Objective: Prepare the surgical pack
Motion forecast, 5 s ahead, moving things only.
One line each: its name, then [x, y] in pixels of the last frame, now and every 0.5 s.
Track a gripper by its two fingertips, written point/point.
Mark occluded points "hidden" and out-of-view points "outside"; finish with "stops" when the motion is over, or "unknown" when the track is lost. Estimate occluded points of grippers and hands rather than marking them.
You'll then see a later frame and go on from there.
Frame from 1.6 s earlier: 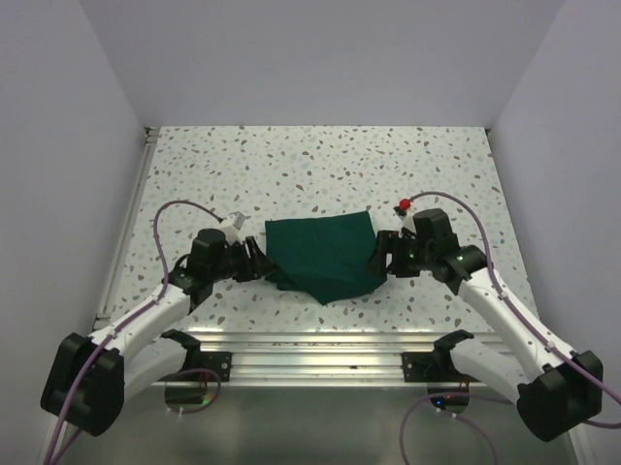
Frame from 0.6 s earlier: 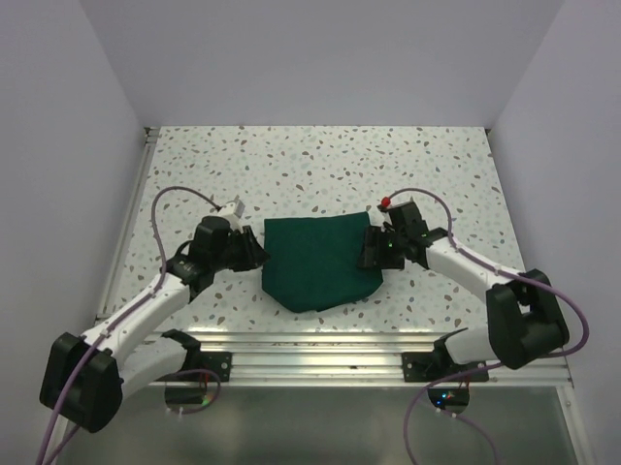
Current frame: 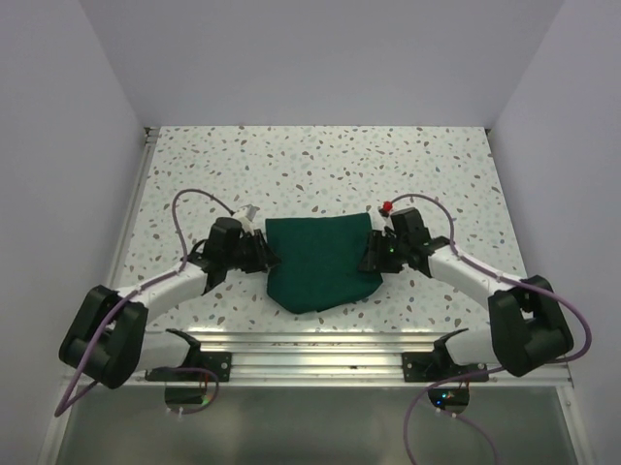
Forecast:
green surgical drape: [321, 260] [313, 254] [306, 251] [305, 254] [305, 254] [305, 254] [305, 254] [305, 254] [305, 252] [306, 250] [309, 247]
robot's left gripper: [274, 262]/[279, 261] [287, 222]/[289, 222] [283, 199]/[299, 199] [237, 233]/[254, 230] [241, 266]/[256, 262] [248, 275]/[260, 270] [228, 259]/[241, 253] [208, 258]/[221, 250] [209, 257]/[222, 249] [214, 258]/[227, 251] [228, 261]/[242, 256]
robot's right gripper: [359, 268]/[370, 269] [348, 275]/[355, 276] [325, 280]/[339, 279] [328, 288]/[349, 282] [329, 277]/[350, 266] [315, 285]/[332, 271] [296, 301]/[308, 285] [280, 305]/[292, 284] [285, 291]/[290, 281] [285, 277]/[285, 277] [291, 255]/[291, 255]

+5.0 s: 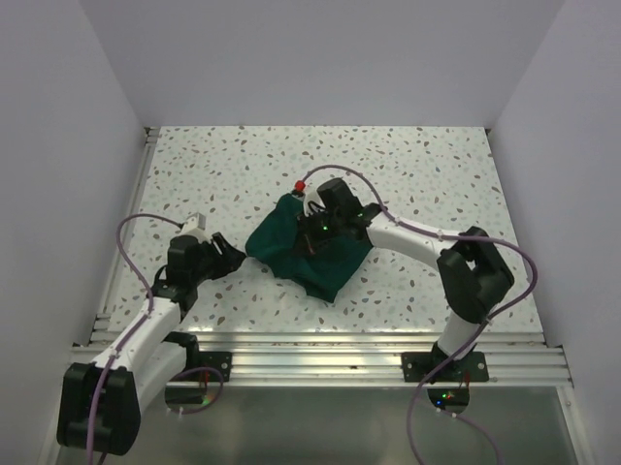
robot's left gripper: [230, 260]/[244, 255] [242, 257]/[254, 254] [262, 258]/[273, 258] [262, 253]/[276, 255] [267, 256]/[278, 257] [281, 259]/[281, 259] [277, 258]/[277, 258] [272, 265]/[272, 265] [277, 267]/[277, 267] [286, 251]/[287, 250] [286, 252]/[292, 248]
robot's right gripper: [292, 253]/[292, 253] [297, 252]/[298, 252] [298, 251]/[299, 251] [298, 251]/[299, 251] [297, 252]/[299, 251] [296, 252]/[306, 250] [305, 255]/[318, 249] [307, 256]/[309, 255] [293, 269]/[293, 269] stops

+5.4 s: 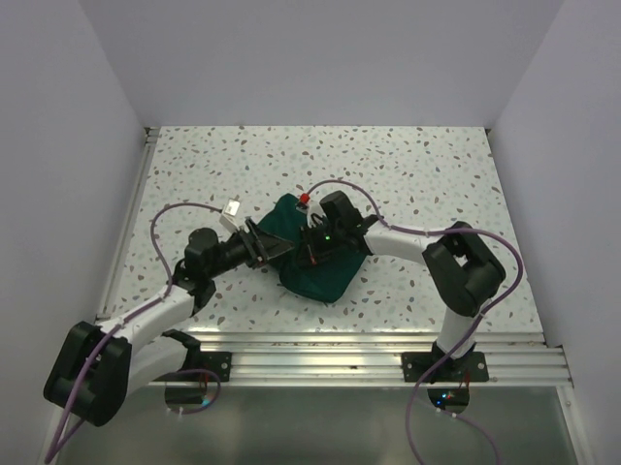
robot's left gripper: [286, 249]/[293, 244] [286, 251]/[292, 246] [287, 250]/[293, 246] [286, 251]/[292, 246] [286, 250]/[292, 246] [286, 250]/[292, 246] [275, 252]/[286, 246] [258, 247]/[275, 241] [255, 240]/[274, 235] [261, 240]/[279, 236] [271, 236]/[282, 234]
robot's right gripper: [293, 266]/[293, 266] [301, 258]/[301, 257] [309, 260]/[322, 252] [284, 287]/[307, 269] [273, 279]/[297, 263] [280, 270]/[284, 268] [287, 260]/[287, 260] [293, 256]/[293, 256] [300, 257]/[300, 257] [301, 243]/[301, 243] [316, 235]/[317, 234]

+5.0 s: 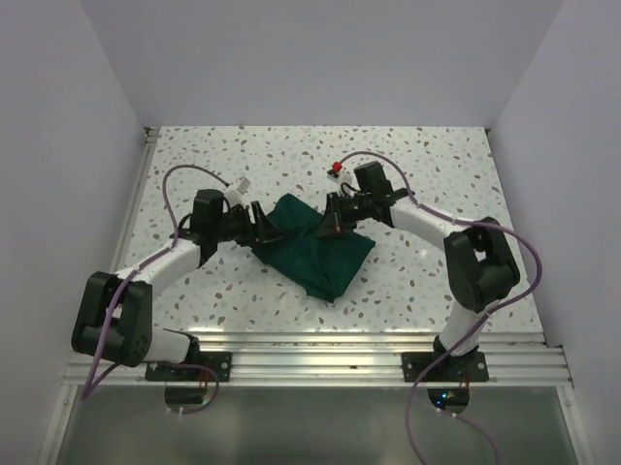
robot's left gripper: [270, 237]/[282, 235] [275, 238]/[281, 237] [274, 236]/[279, 235] [271, 235]/[274, 234] [263, 233]/[267, 232] [246, 239]/[250, 238] [257, 283]/[257, 283] [277, 292]/[277, 292] [279, 298]/[279, 298] [287, 299]/[287, 299] [297, 288]/[297, 288]
robot's right gripper: [316, 235]/[317, 235] [316, 241]/[333, 240] [318, 272]/[330, 268] [321, 281]/[321, 281] [322, 292]/[322, 292] [315, 303]/[315, 303] [312, 276]/[324, 271] [297, 278]/[306, 269] [289, 290]/[298, 276] [285, 279]/[291, 270] [286, 271]/[286, 271]

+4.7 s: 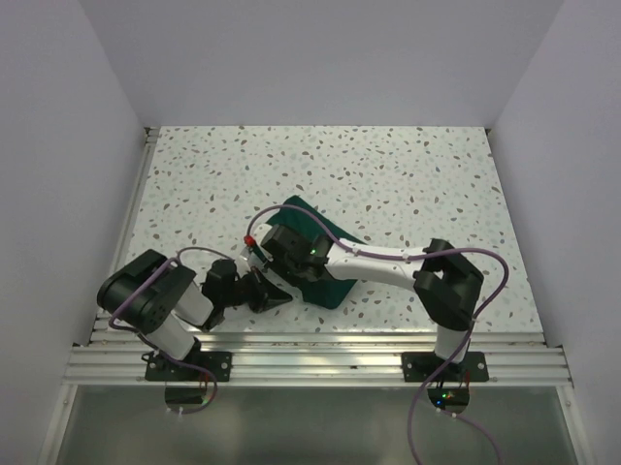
robot's left gripper: [291, 297]/[291, 297] [300, 283]/[300, 283] [299, 281]/[299, 281] [298, 291]/[298, 291] [302, 286]/[302, 286] [303, 285]/[303, 285] [303, 285]/[303, 285] [308, 280]/[308, 280] [307, 279]/[307, 279] [299, 282]/[300, 280] [272, 274]/[275, 272]
robot's right gripper: [288, 273]/[288, 273] [291, 262]/[291, 262] [300, 249]/[300, 249] [298, 249]/[298, 249] [295, 255]/[295, 255] [281, 269]/[281, 269] [272, 276]/[272, 276] [267, 276]/[267, 276] [268, 274]/[270, 275] [270, 260]/[280, 259] [289, 252]/[303, 249]

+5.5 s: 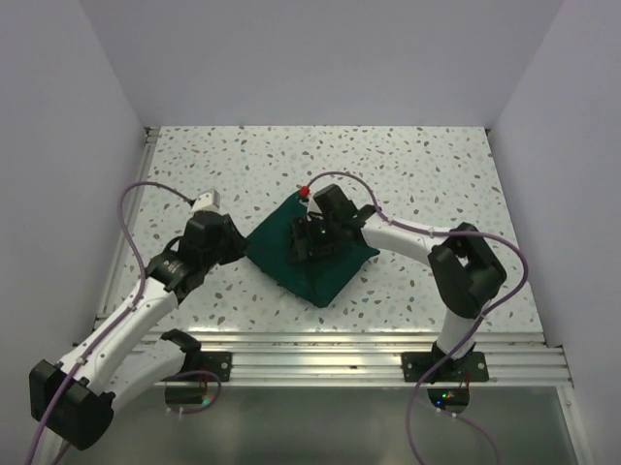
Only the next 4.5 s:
green surgical drape: [310, 250] [298, 260] [294, 264] [296, 263] [301, 266] [319, 265] [324, 264] [326, 265] stops
robot's left gripper: [240, 245]/[247, 243] [234, 233]/[241, 231] [252, 219]/[264, 217] [275, 223]/[279, 222] [270, 228]/[270, 228] [269, 271]/[273, 270] [279, 228]/[290, 230] [332, 254]/[341, 262] [330, 253]/[339, 261] [332, 256]/[342, 266]
robot's right gripper: [289, 262]/[308, 257] [269, 302]/[278, 293] [302, 283]/[320, 274] [333, 279]/[345, 277] [345, 269]/[353, 269] [350, 224]/[359, 225] [363, 232]/[386, 235] [373, 274]/[378, 274] [380, 271]/[380, 272] [383, 270]/[383, 270]

